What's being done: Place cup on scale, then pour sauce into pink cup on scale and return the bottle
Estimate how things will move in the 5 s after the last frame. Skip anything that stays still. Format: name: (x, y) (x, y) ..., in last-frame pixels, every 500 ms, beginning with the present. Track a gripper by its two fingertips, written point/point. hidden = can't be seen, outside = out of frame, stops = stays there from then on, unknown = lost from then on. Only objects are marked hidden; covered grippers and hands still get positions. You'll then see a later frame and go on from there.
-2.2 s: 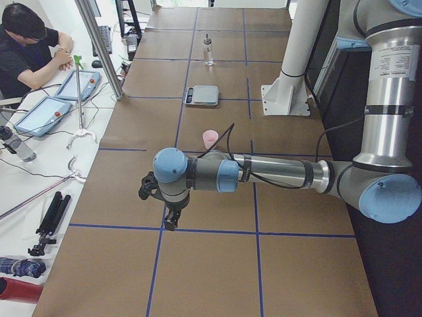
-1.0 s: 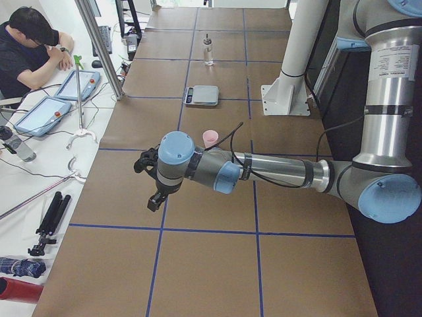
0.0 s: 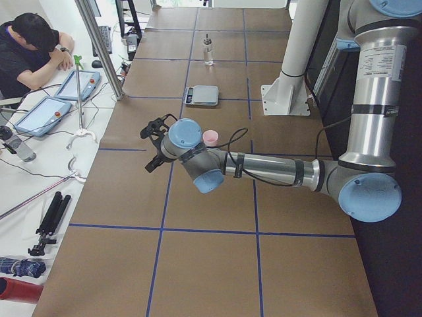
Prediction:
pink cup: (210, 139) (210, 139) (210, 139) (210, 139) (207, 121) (203, 101) (199, 83) (201, 83) stops
left gripper: (147, 171)/(151, 168) (168, 163)/(171, 159) (189, 155)/(190, 151) (209, 147)/(210, 142) (207, 126)/(208, 122) (203, 105)/(204, 100) (199, 86)/(200, 82) (201, 85)/(201, 81) (201, 86)/(202, 83) (201, 89)/(202, 85) (193, 97)/(194, 93)

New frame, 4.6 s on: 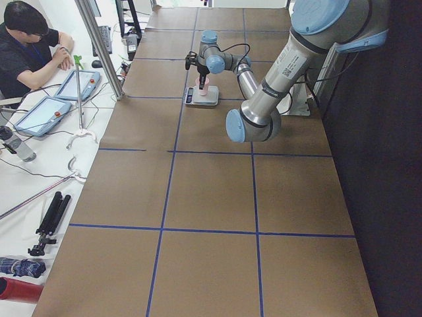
left gripper: (201, 89)/(202, 85) (190, 100)/(192, 95) (174, 138)/(176, 134) (157, 180)/(160, 176) (140, 222)/(144, 218) (155, 236)/(159, 232) (162, 236)/(166, 232) (162, 234)/(165, 231) stops
right gripper: outside outside outside outside (221, 41)/(221, 34) (219, 45)/(219, 38) (218, 49)/(217, 42) (216, 52)/(215, 44) (214, 56)/(213, 47) (211, 55)/(211, 47) (208, 53)/(208, 45)

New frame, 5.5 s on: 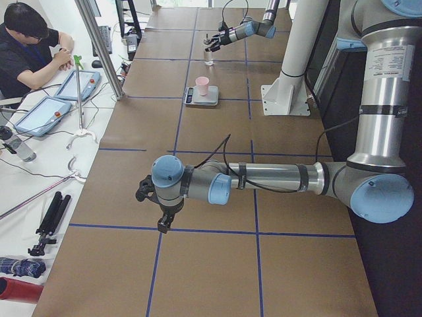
clear glass sauce bottle: (208, 52) (206, 47) (204, 44) (202, 45) (201, 47) (200, 52) (199, 57) (198, 58) (197, 55) stops
left gripper: (162, 232)/(165, 228) (162, 232)/(165, 228) (162, 232)/(165, 228) (162, 232)/(165, 228) (162, 233)/(165, 229) (164, 234)/(167, 230) (165, 236)/(169, 232) (166, 237)/(170, 233) stops
right gripper: (206, 50)/(205, 44) (204, 45)/(203, 38) (202, 42)/(202, 35) (200, 43)/(200, 36) (198, 46)/(198, 39) (198, 53)/(198, 46) (198, 61)/(198, 52) stops

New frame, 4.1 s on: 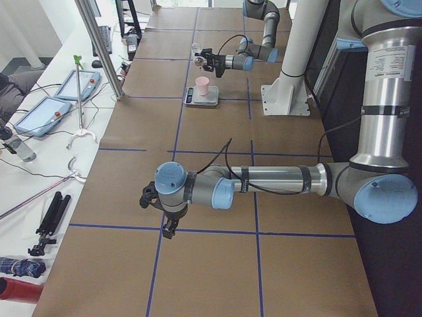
right gripper: (198, 63)/(197, 55) (198, 63)/(197, 55) (198, 63)/(197, 55) (198, 63)/(197, 55) (198, 62)/(197, 54) (198, 62)/(197, 54) (198, 62)/(197, 54) (197, 62)/(197, 54) (197, 62)/(197, 54) (198, 59)/(198, 51) (199, 53)/(199, 47)

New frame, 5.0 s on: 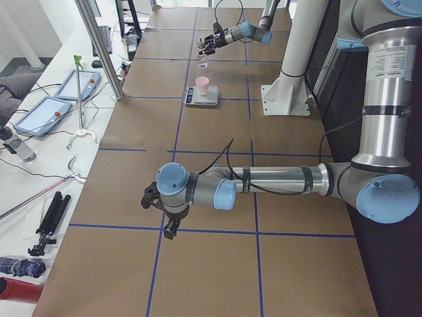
right gripper: (199, 53)/(199, 46) (200, 51)/(200, 45) (201, 49)/(201, 43) (202, 48)/(202, 42) (202, 48)/(202, 42) (202, 48)/(202, 42) (202, 48)/(202, 42) (203, 49)/(203, 42) (203, 49)/(203, 43) (204, 50)/(204, 43) (210, 51)/(210, 42)

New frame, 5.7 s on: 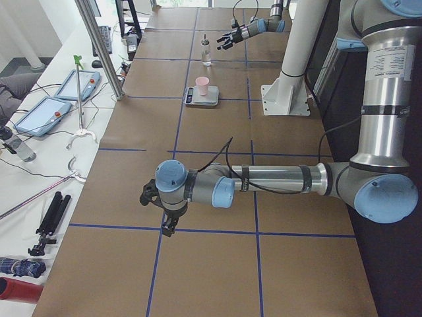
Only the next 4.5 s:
right gripper: (217, 49)/(217, 40) (217, 43)/(216, 34) (216, 38)/(216, 30) outside outside outside outside outside outside outside

